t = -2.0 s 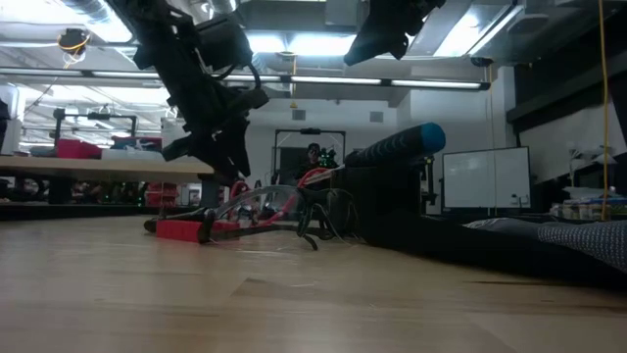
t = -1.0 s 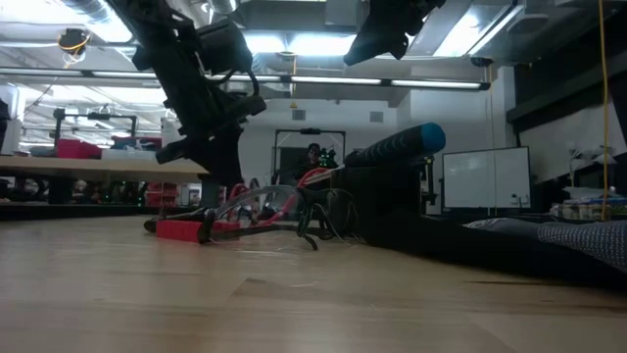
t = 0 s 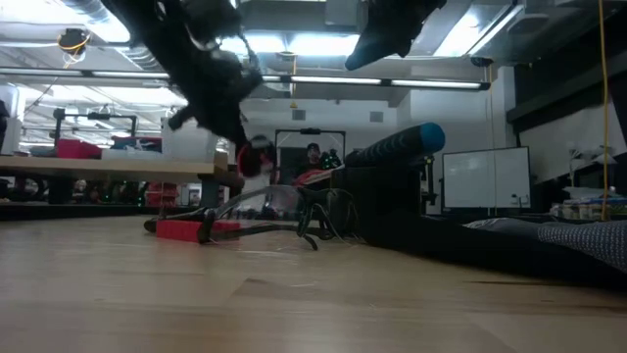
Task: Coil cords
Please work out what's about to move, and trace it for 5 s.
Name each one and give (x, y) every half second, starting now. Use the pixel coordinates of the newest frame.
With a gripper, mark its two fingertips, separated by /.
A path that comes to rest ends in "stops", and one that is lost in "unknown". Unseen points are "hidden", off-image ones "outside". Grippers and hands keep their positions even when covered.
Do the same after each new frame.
black wire spool: (257, 158) (249, 77) (250, 39) (250, 30) (250, 30) (250, 30) (250, 30) (250, 30) (255, 18) (256, 12) (257, 7)
red cord: (279, 182) (280, 133) (284, 114) (284, 110) (284, 110) (284, 110) (284, 110) (284, 110) (289, 95) (290, 92) (291, 90)
robot's left gripper: (244, 143)/(244, 143) (232, 63)/(232, 63) (233, 34)/(233, 34) (233, 25)/(233, 25) (233, 25)/(233, 25) (233, 25)/(233, 25) (233, 25)/(233, 25) (233, 25)/(233, 25) (238, 13)/(238, 13) outside outside
robot's right gripper: (349, 69)/(349, 70) (347, 68)/(347, 68) (340, 60)/(340, 61) (339, 60)/(340, 60) (340, 80)/(341, 80) (314, 62)/(315, 63) (305, 49)/(306, 50) (302, 51)/(308, 58) (291, 71)/(302, 78) (286, 86)/(296, 91) (284, 83)/(291, 88)

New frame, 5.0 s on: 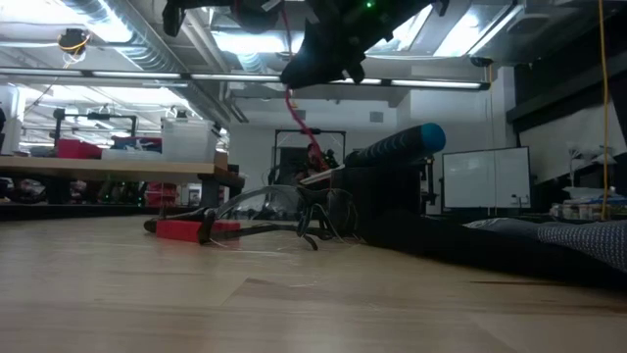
black wire spool: (257, 7) (258, 4) (260, 4) (270, 10) (265, 8) (260, 8) (256, 12) (254, 14) (254, 19) (256, 28) (247, 33)
red cord: (291, 90) (284, 91) (280, 91) (282, 92) (286, 91) (281, 92) (274, 90) (271, 86) (270, 84) (275, 86) (285, 76)
robot's left gripper: outside (239, 2)/(239, 2) outside outside outside outside (253, 2)/(253, 2) (252, 6)/(252, 6) (249, 13)/(249, 13) (247, 20)/(247, 20) (243, 32)/(244, 27)
robot's right gripper: (284, 83)/(291, 88) (273, 67)/(274, 68) (271, 62)/(271, 62) (274, 68)/(275, 69) (282, 81)/(282, 81) (273, 64)/(273, 64) (266, 48)/(266, 48) (268, 49)/(268, 50) (266, 41)/(266, 42) (270, 42)/(270, 42) (264, 25)/(264, 25)

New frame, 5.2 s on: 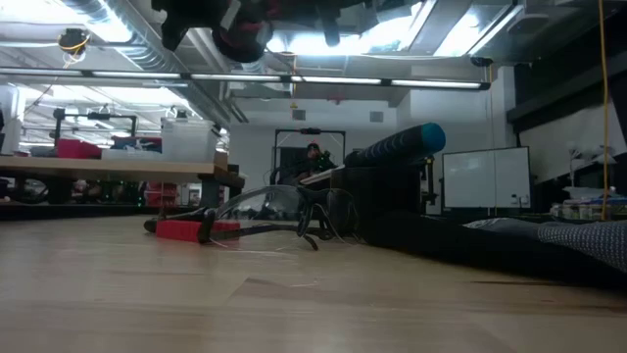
red cord: (290, 69) (297, 78) (303, 87) (307, 88) (314, 80) (301, 85) (285, 91) (268, 96) (254, 104) (229, 94) (220, 82)
robot's left gripper: (244, 29)/(245, 26) (239, 30)/(239, 30) outside outside outside outside outside outside outside outside outside
robot's right gripper: (257, 10)/(257, 10) (267, 29)/(268, 30) (300, 66)/(301, 66) (298, 67)/(298, 67) (316, 85)/(316, 85) (293, 88)/(293, 88) (254, 46)/(254, 46) (254, 43)/(254, 43) (250, 62)/(250, 62) (221, 14)/(221, 14) outside

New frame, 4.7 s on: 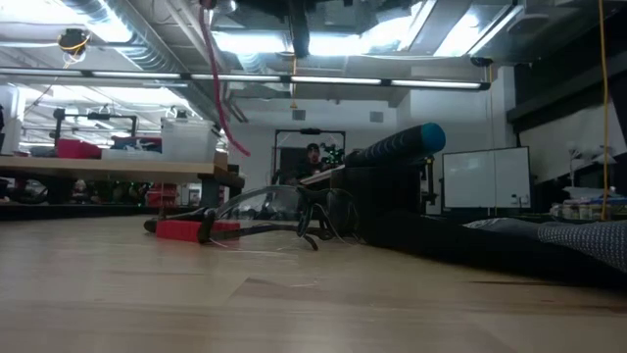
black wire spool: hidden (292, 4) (290, 12) (285, 24) (275, 24) hidden hidden hidden hidden hidden hidden
red cord: (217, 83) (222, 81) (221, 71) (225, 56) (260, 50) (296, 65) (324, 76) (315, 90) (281, 90) (283, 85) (285, 80)
robot's left gripper: outside outside outside (281, 9)/(281, 9) outside outside outside outside outside outside outside
robot's right gripper: outside outside outside outside outside outside (298, 13)/(298, 13) (290, 23)/(290, 23) (266, 39)/(266, 39) (268, 44)/(271, 50) (268, 45)/(272, 52)

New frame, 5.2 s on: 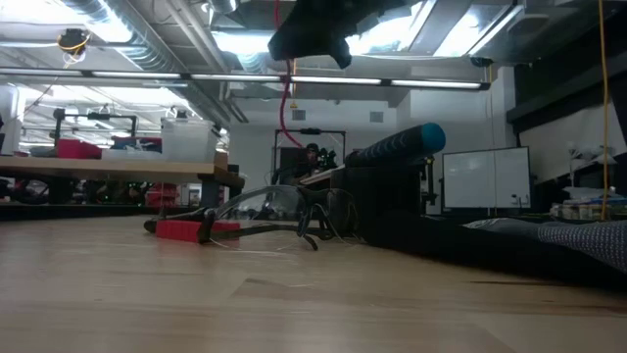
red cord: (286, 78) (283, 76) (279, 73) (251, 51) (234, 37) (227, 32) (217, 24) hidden hidden hidden hidden
robot's right gripper: (271, 51)/(275, 58) (273, 56)/(277, 62) (275, 59)/(275, 60) (254, 11)/(254, 12) outside outside outside outside outside outside outside

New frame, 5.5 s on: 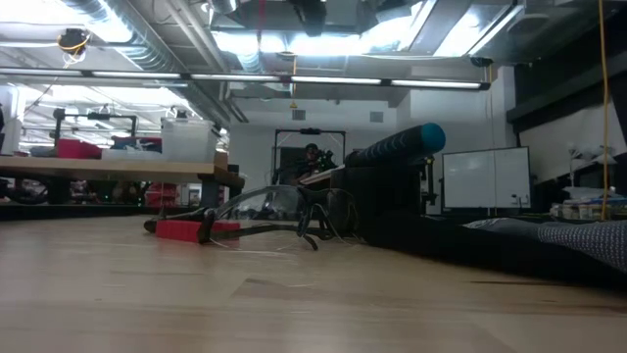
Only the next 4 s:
red cord: (260, 27) (265, 65) (252, 76) (257, 76) (258, 79) (235, 79) hidden hidden hidden
robot's right gripper: outside outside/(254, 23) (248, 7)/(261, 36) (249, 2)/(263, 26) (256, 15)/(257, 16) (232, 14)/(233, 17) outside outside outside

